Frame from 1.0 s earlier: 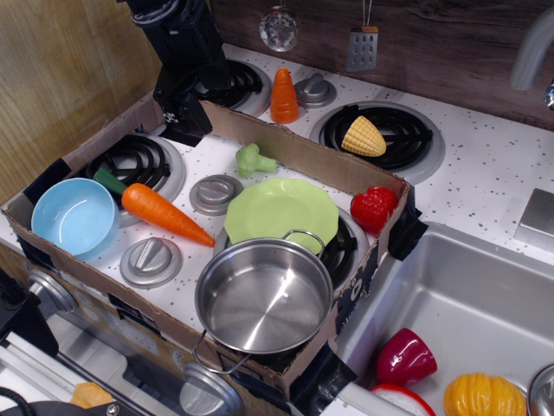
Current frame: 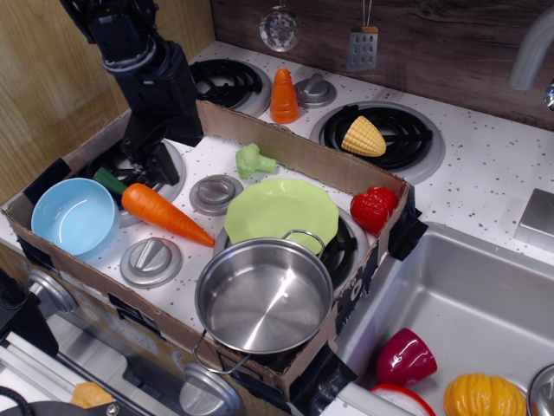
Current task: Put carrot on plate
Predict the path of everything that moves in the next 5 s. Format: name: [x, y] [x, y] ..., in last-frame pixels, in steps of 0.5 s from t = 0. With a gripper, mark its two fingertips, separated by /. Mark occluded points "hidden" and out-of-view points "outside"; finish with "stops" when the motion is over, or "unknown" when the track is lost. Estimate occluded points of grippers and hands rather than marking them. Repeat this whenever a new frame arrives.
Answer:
orange toy carrot with green stem: [156, 210] [156, 210] [156, 211] [157, 203] [155, 176] [193, 165] [230, 154] [269, 188] [292, 206] [268, 226] [268, 228]
black robot gripper: [164, 183]/[192, 144] [142, 211]/[174, 167] [136, 240]/[168, 194] [151, 227]/[174, 191] [145, 197]/[171, 166] [185, 186]/[207, 155] [225, 175]/[242, 144] [264, 203]/[276, 172] [288, 214]/[299, 185] [242, 159]/[262, 124] [199, 86]/[219, 59]

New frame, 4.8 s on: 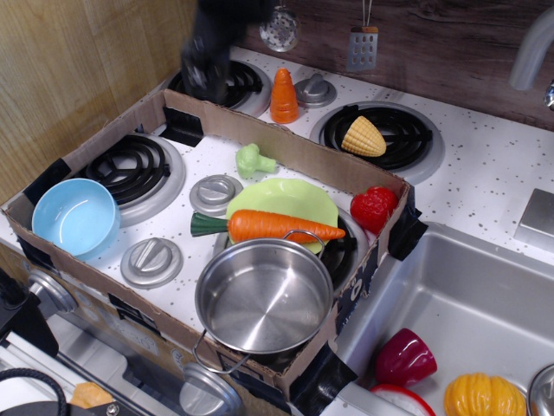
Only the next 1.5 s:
black robot gripper: [204, 97]/[226, 68] [190, 68]/[209, 46] [187, 62]/[206, 42] [187, 62]/[206, 42]

